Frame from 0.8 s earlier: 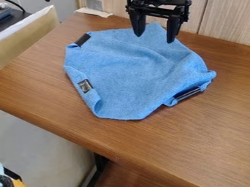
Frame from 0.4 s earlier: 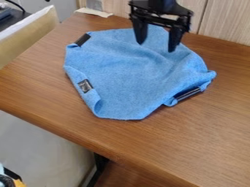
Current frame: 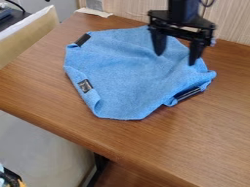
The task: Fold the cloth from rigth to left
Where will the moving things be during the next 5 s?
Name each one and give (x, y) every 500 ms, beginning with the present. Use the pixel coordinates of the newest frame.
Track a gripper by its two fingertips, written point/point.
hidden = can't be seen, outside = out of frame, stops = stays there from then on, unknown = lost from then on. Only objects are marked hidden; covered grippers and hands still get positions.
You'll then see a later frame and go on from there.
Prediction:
blue cloth: (133, 71) (133, 71) (132, 71) (132, 71) (132, 71) (132, 71) (135, 73) (137, 74) (136, 74) (128, 63) (123, 63)
black robot gripper: (159, 55)/(191, 65) (191, 73)/(225, 87) (186, 80)/(218, 94) (181, 86)/(211, 101) (176, 91)/(201, 103) (177, 94)/(191, 100) (191, 100)/(196, 103) (202, 88)/(207, 91) (203, 59)/(208, 61) (144, 29)/(149, 30) (118, 40)/(123, 41)

